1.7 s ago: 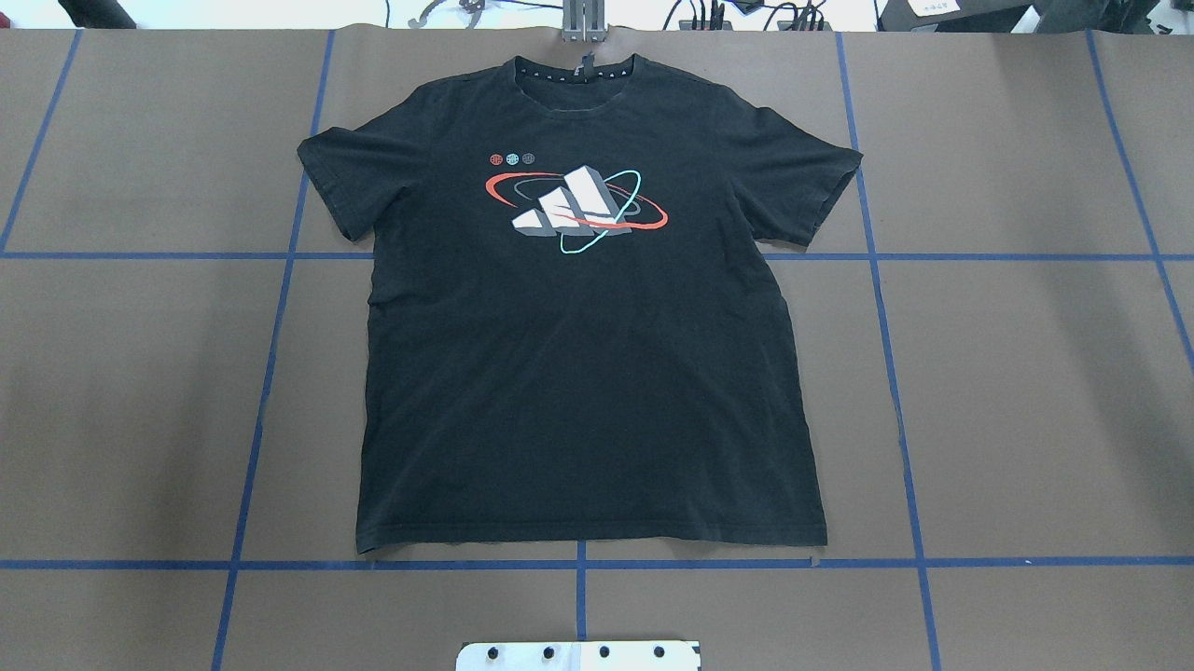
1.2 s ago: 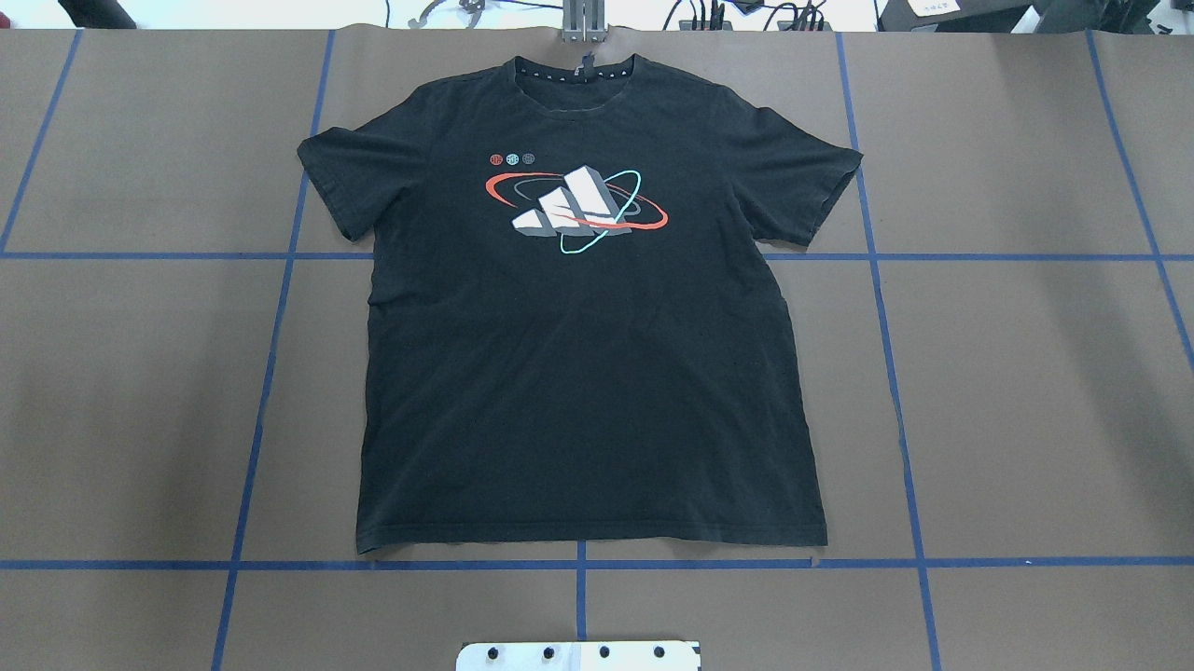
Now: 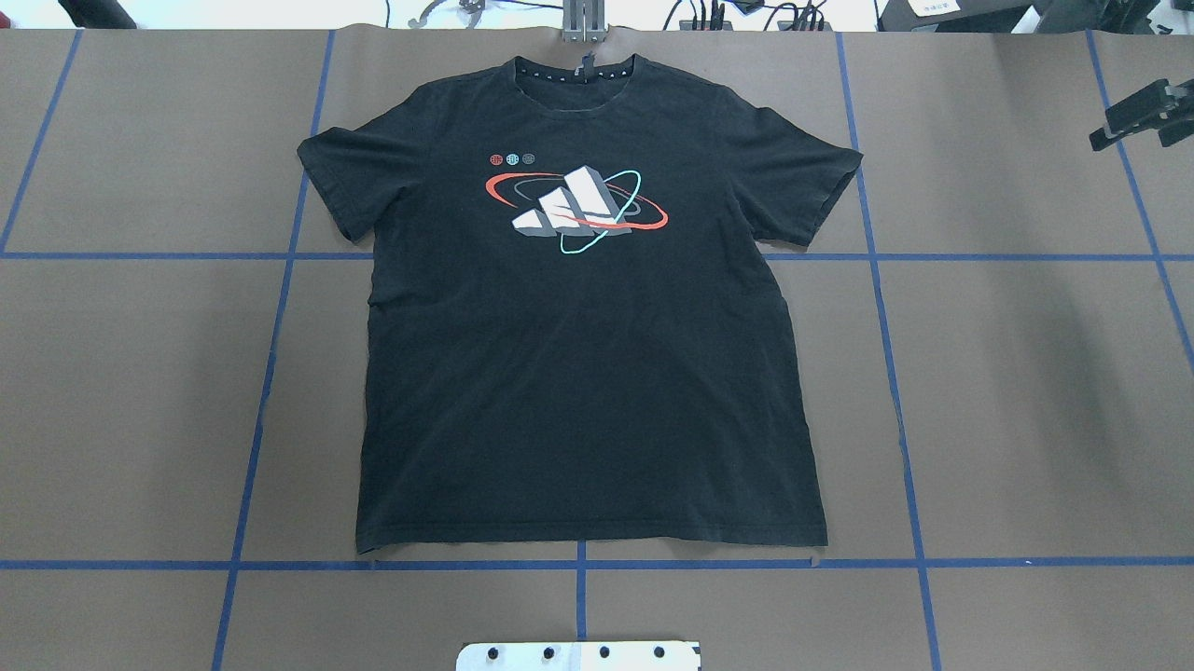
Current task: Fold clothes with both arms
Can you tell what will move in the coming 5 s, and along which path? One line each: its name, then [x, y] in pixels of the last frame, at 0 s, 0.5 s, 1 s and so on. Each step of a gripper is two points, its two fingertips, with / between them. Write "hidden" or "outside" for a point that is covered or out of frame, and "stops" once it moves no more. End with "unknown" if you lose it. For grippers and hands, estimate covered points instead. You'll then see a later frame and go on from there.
robot's left gripper: outside outside [77, 59]/[132, 67] [183, 74]/[234, 69] [224, 77]/[274, 68] stops
robot's right gripper: [1093, 145]/[1156, 140] [1013, 135]/[1072, 127] [950, 116]/[1011, 108] [883, 126]/[940, 118] [851, 150]/[904, 139] [837, 167]/[887, 155] [848, 169]/[868, 164] [850, 162]/[853, 161] [820, 138]/[820, 138] [705, 136]/[706, 136] [650, 131]/[650, 131]

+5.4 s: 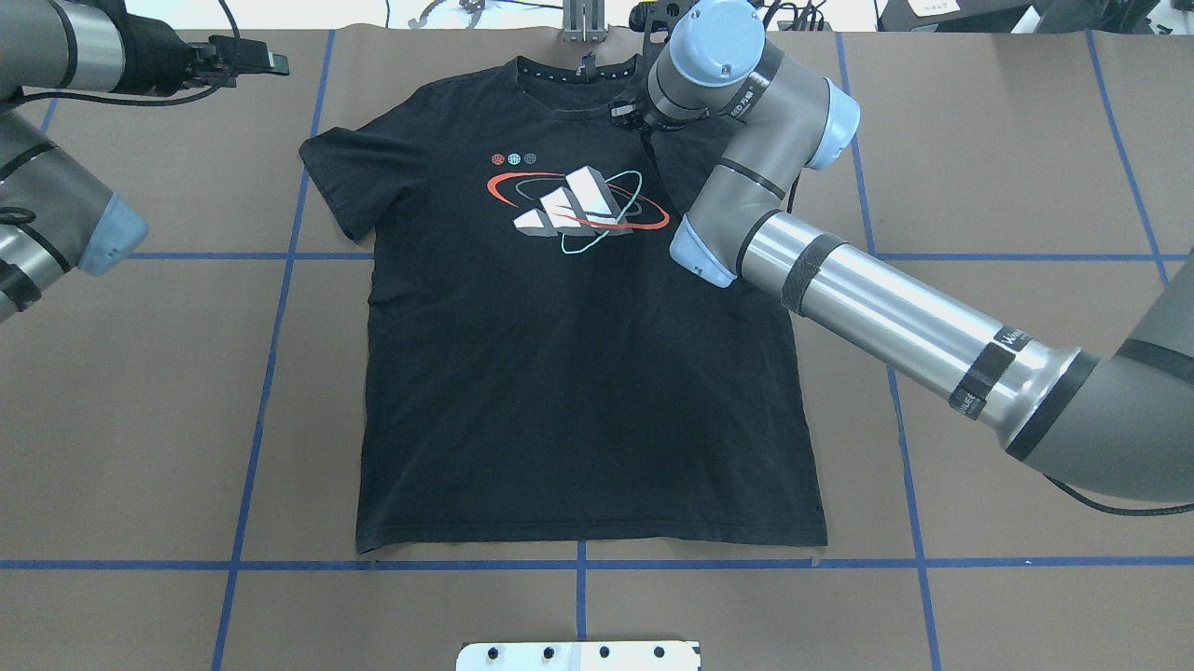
robot's left gripper: [238, 77]/[287, 68] [301, 96]/[352, 85] [288, 114]/[340, 105] [275, 129]/[326, 126] [284, 138]/[329, 136] [292, 140]/[328, 138] [302, 145]/[328, 144] [320, 141]/[321, 141] [345, 112]/[346, 112] [425, 109]/[425, 109] [502, 105]/[503, 104]
robot's right gripper: [643, 129]/[647, 128] [630, 119]/[672, 122] [628, 111]/[690, 120] [637, 111]/[698, 120] [643, 111]/[704, 120] [645, 108]/[707, 117] [647, 106]/[708, 115] [648, 103]/[709, 114] [648, 103]/[709, 114] [654, 104]/[715, 116] [672, 104]/[733, 116]

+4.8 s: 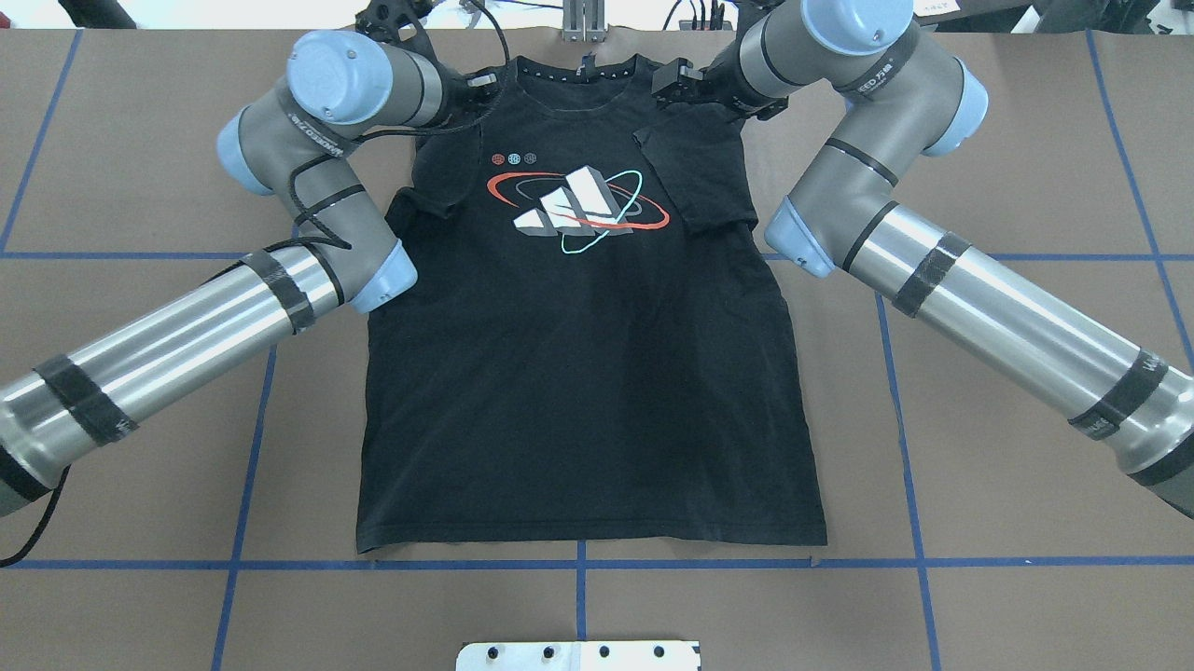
robot's left gripper: [479, 105]/[480, 104] [514, 113]/[515, 112] [502, 115]/[539, 95] [437, 170]/[491, 141] [361, 240]/[416, 208] [342, 303]/[395, 276] [345, 312]/[398, 286] stops
robot's right gripper: [662, 104]/[723, 117] [686, 105]/[746, 118] [685, 109]/[745, 122] [701, 151]/[762, 171] [713, 250]/[777, 273] [749, 394]/[814, 411] [761, 486]/[827, 498] [775, 518]/[843, 528] [775, 528]/[840, 537] [782, 532]/[823, 538] [788, 533]/[824, 538]

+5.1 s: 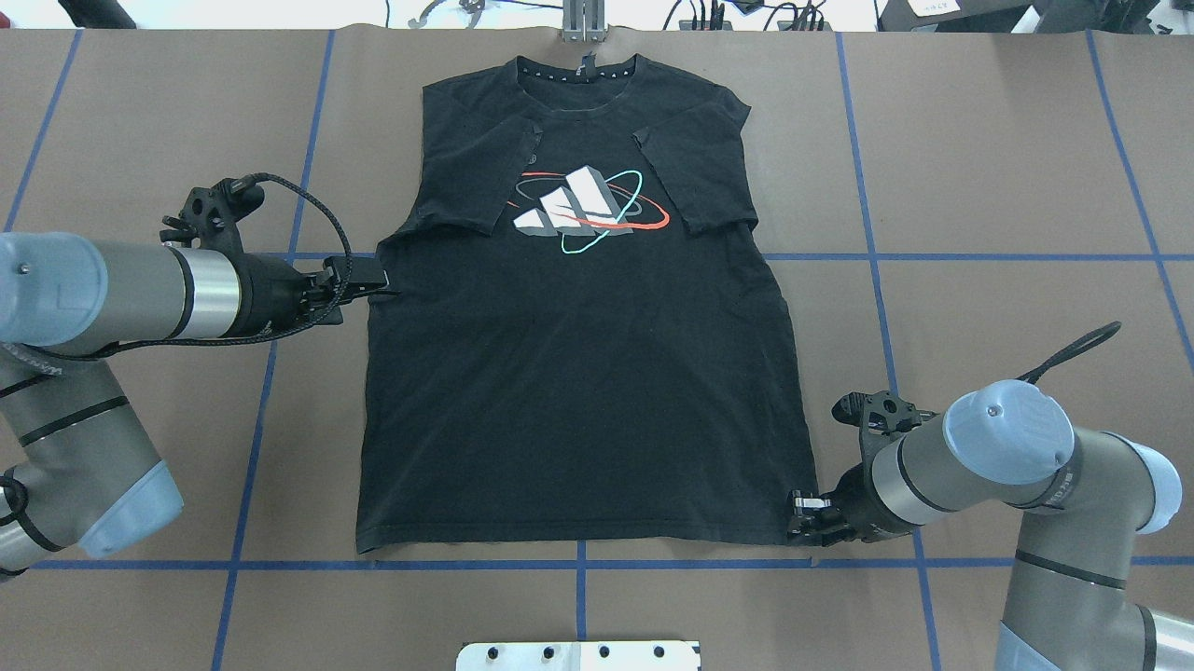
robot's left gripper: [343, 313]/[396, 287] [342, 311]/[395, 285] [337, 309]/[390, 284] [336, 309]/[389, 283] [335, 310]/[388, 284] [335, 310]/[388, 284] [335, 310]/[388, 284] [336, 309]/[389, 284] [337, 309]/[390, 283] [335, 309]/[388, 284] [328, 366]/[382, 341]
robot's right gripper: [789, 533]/[823, 538] [807, 534]/[807, 534] [813, 532]/[813, 532] [804, 536]/[824, 539] [795, 536]/[832, 541] [798, 537]/[829, 541] [796, 535]/[819, 538] [800, 533]/[824, 537] [803, 533]/[824, 536] [809, 530]/[810, 530] [802, 516]/[803, 516]

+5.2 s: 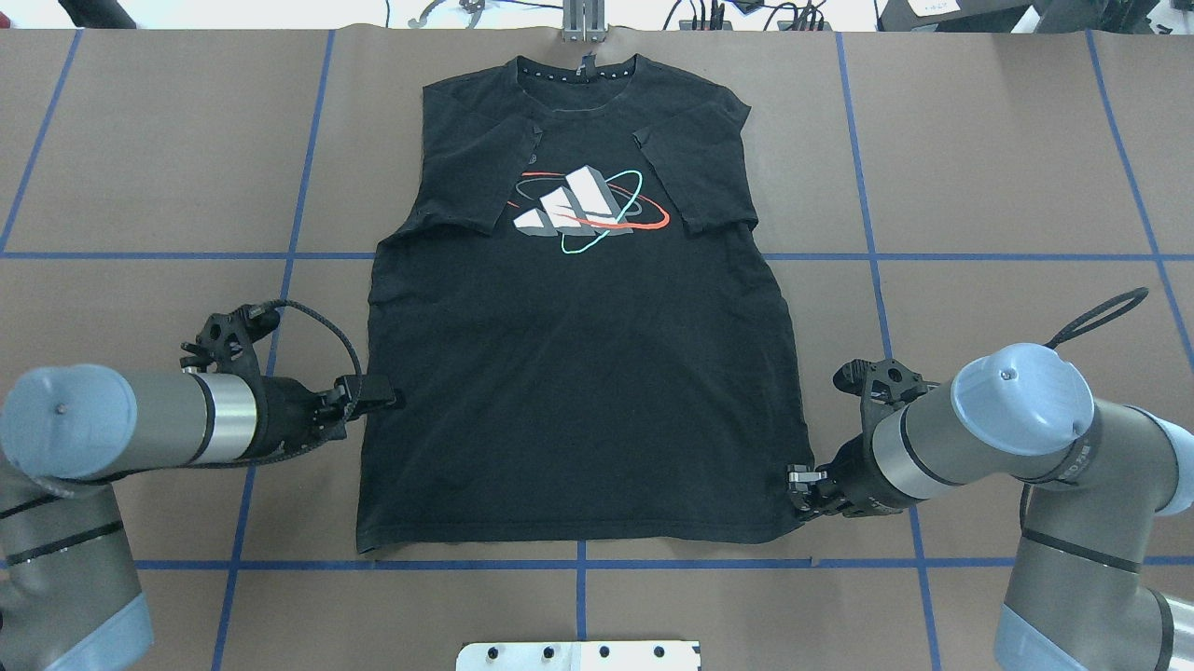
robot's left gripper: [345, 423]/[400, 397] [356, 490]/[415, 463] [352, 507]/[414, 480] [350, 522]/[413, 497] [355, 533]/[412, 511] [353, 539]/[411, 517] [362, 538]/[408, 521] [369, 536]/[403, 523] stops
robot's right gripper: [799, 511]/[801, 512] [800, 507]/[802, 507] [804, 500]/[805, 500] [804, 495]/[805, 495] [805, 491]/[806, 491] [809, 485]/[810, 485] [811, 482]/[813, 483] [816, 479]/[817, 479] [816, 478]/[817, 478] [821, 473]/[822, 473] [823, 470]/[824, 471]

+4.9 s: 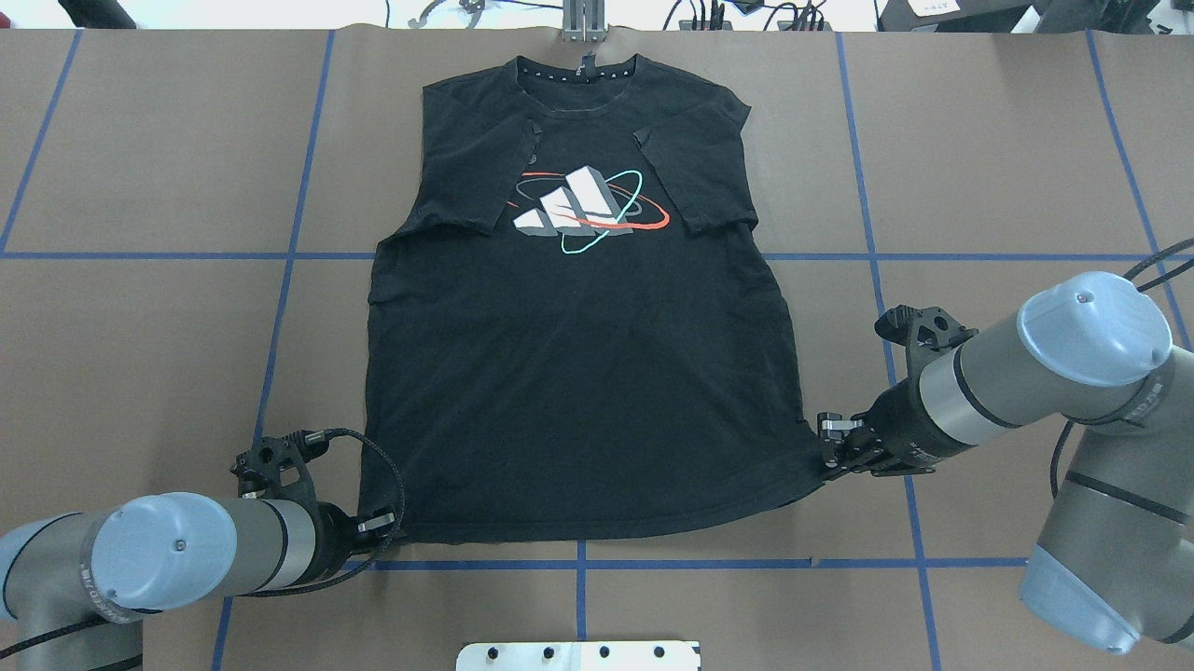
robot's left gripper: [366, 540]/[399, 528] [383, 536]/[385, 535] [377, 536]/[377, 536] [358, 543]/[370, 539] [329, 549]/[393, 526] [335, 547]/[402, 523] [326, 543]/[387, 519] [325, 542]/[382, 520] [347, 540]/[403, 518] [371, 537]/[413, 521] [380, 531]/[408, 521]
robot's right gripper: [823, 470]/[824, 471] [822, 470]/[823, 471] [824, 468]/[825, 468] [831, 464]/[832, 464] [833, 458]/[834, 458] [836, 452]/[837, 452] [838, 444]/[839, 445] stops

